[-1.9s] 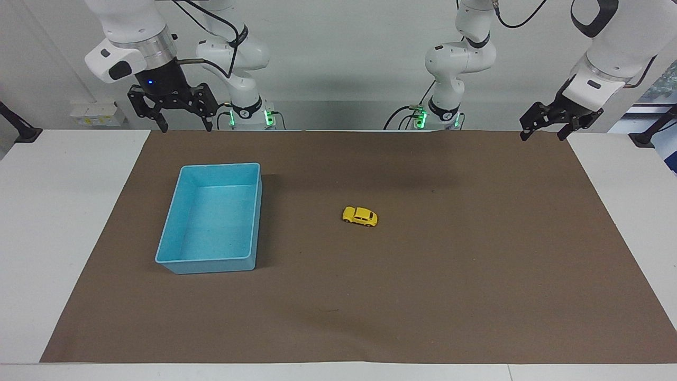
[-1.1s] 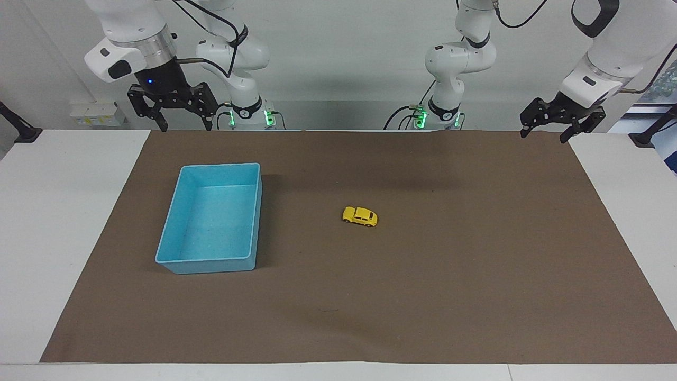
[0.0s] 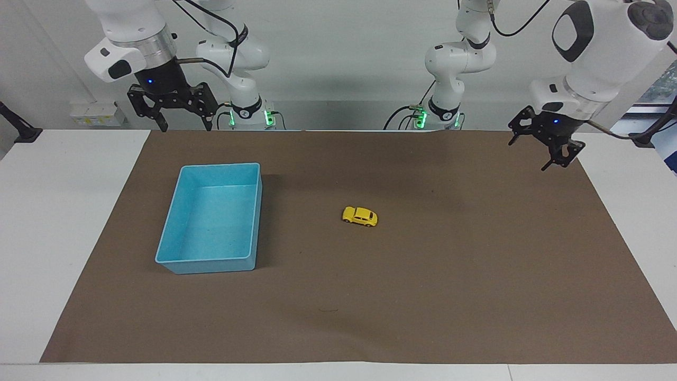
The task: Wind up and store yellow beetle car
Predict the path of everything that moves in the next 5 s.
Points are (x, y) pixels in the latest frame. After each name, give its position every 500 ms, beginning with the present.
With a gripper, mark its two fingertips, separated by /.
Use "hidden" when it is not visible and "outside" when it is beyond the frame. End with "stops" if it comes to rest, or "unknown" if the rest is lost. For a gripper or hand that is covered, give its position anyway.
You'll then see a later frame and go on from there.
yellow beetle toy car: (360, 216) (360, 216) (360, 216) (360, 216) (360, 216) (360, 217) (360, 218) (363, 218) (379, 219) (397, 221) (404, 221)
robot's left gripper: (496, 159)/(519, 186) (451, 187)/(463, 215) (399, 197)/(402, 223) (371, 203)/(374, 227) (362, 205)/(365, 228) (361, 205)/(363, 225) (362, 212)/(364, 223) (366, 212)/(368, 223) (383, 213)/(386, 224) (399, 214)/(401, 226) (414, 216)/(417, 228)

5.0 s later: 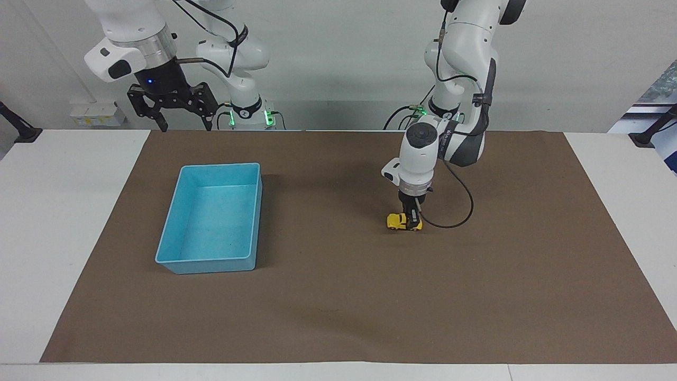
yellow beetle toy car: (404, 221) (401, 222) (360, 217) (285, 210) (277, 211) stops
robot's left gripper: (414, 216)/(416, 227) (425, 205)/(433, 229) (456, 202)/(482, 222) (496, 192)/(532, 199) (507, 159)/(543, 158) (512, 148)/(548, 147) stops
robot's right gripper: (167, 128)/(208, 128) (167, 128)/(208, 128) (167, 128)/(208, 128) (167, 128)/(208, 128) (167, 128)/(208, 128) (167, 128)/(208, 128) (167, 128)/(208, 128) (170, 130)/(212, 126) (212, 129)/(247, 112) (225, 151)/(246, 126) (261, 179)/(274, 154)

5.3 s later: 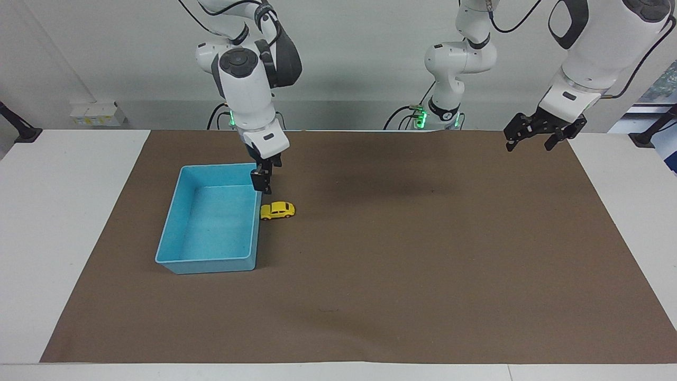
yellow beetle toy car: (277, 211) (277, 211) (277, 211) (277, 211) (280, 212) (284, 213) (284, 211) (270, 204) (229, 203) (213, 205) (221, 212)
robot's right gripper: (267, 192)/(277, 167) (268, 199)/(274, 174) (273, 212)/(278, 188) (278, 221)/(281, 198) (276, 218)/(277, 207) (283, 219)/(284, 208) (283, 217)/(284, 206) (269, 208)/(272, 196) (223, 209)/(227, 197) (210, 211)/(214, 199) (218, 217)/(222, 206)

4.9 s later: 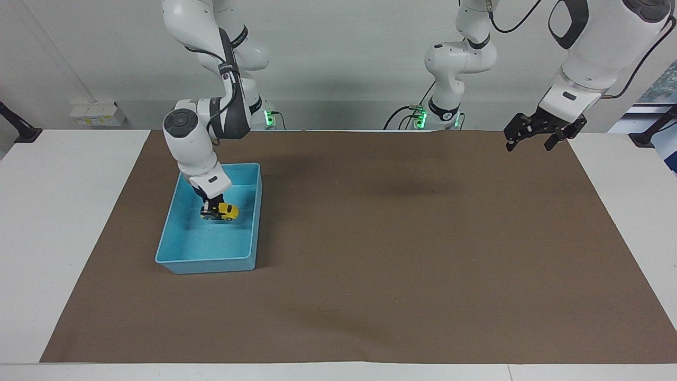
robot's right gripper: (217, 217)/(221, 205) (224, 220)/(227, 209) (222, 225)/(227, 202) (205, 214)/(219, 188) (182, 180)/(212, 160) (169, 146)/(209, 139) (168, 112)/(209, 110) (172, 106)/(212, 106) (175, 108)/(215, 107) (171, 112)/(212, 111) (169, 124)/(208, 124)

